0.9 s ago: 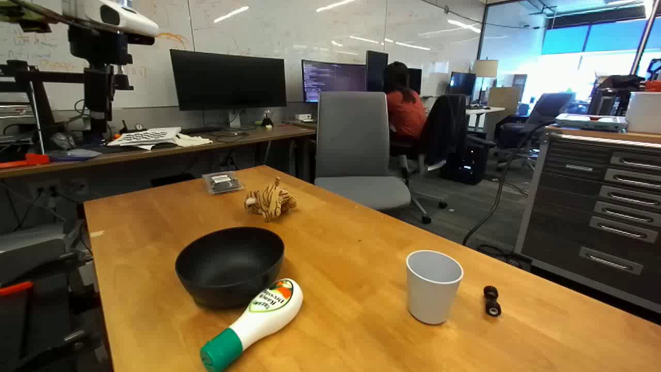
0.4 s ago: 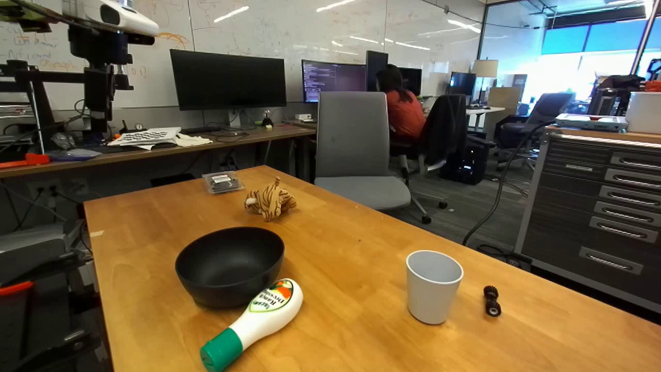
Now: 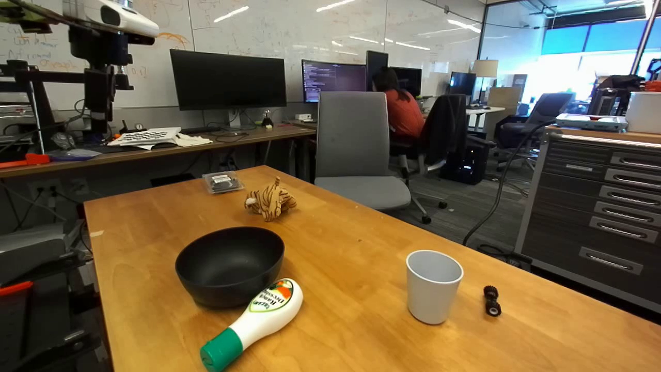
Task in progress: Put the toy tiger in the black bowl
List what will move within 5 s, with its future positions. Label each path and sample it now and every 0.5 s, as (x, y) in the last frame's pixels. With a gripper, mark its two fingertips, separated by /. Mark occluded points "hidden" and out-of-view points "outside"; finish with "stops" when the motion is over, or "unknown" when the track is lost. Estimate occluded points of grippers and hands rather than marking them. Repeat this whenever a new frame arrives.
striped toy tiger: (270, 202) (270, 202) (270, 202) (270, 202) (270, 201) (270, 201) (270, 200) (261, 185) (264, 162) (257, 171) (239, 197)
gripper: (101, 132)/(106, 121) (141, 141)/(143, 129) (195, 151)/(196, 140) (239, 166)/(242, 156) (260, 184)/(263, 174) (265, 199)/(269, 190) (267, 199)/(268, 196) (259, 184)/(259, 183) (262, 161)/(263, 160) (258, 165)/(259, 164) (234, 196)/(236, 195)

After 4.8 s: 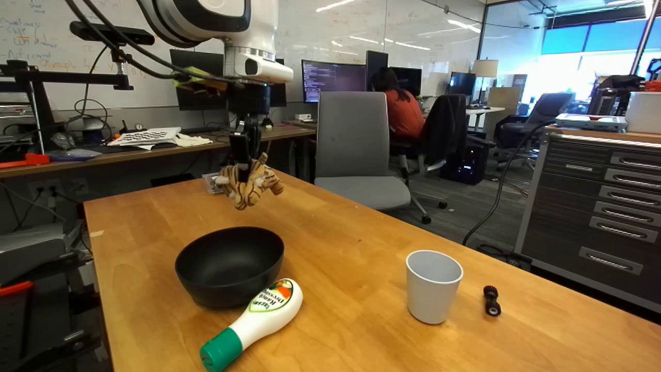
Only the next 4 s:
striped toy tiger: (247, 184) (227, 218) (233, 231) (242, 244) (249, 254) stops
black bowl: (230, 267) (230, 267) (235, 265) (241, 262) stops
gripper: (245, 182)/(247, 181) (222, 215)/(225, 214) (222, 241)/(225, 239) (242, 256)/(246, 251) (241, 257)/(253, 239) (241, 245)/(251, 224) (241, 222)/(245, 203) (225, 200)/(223, 184) (199, 193)/(193, 178)

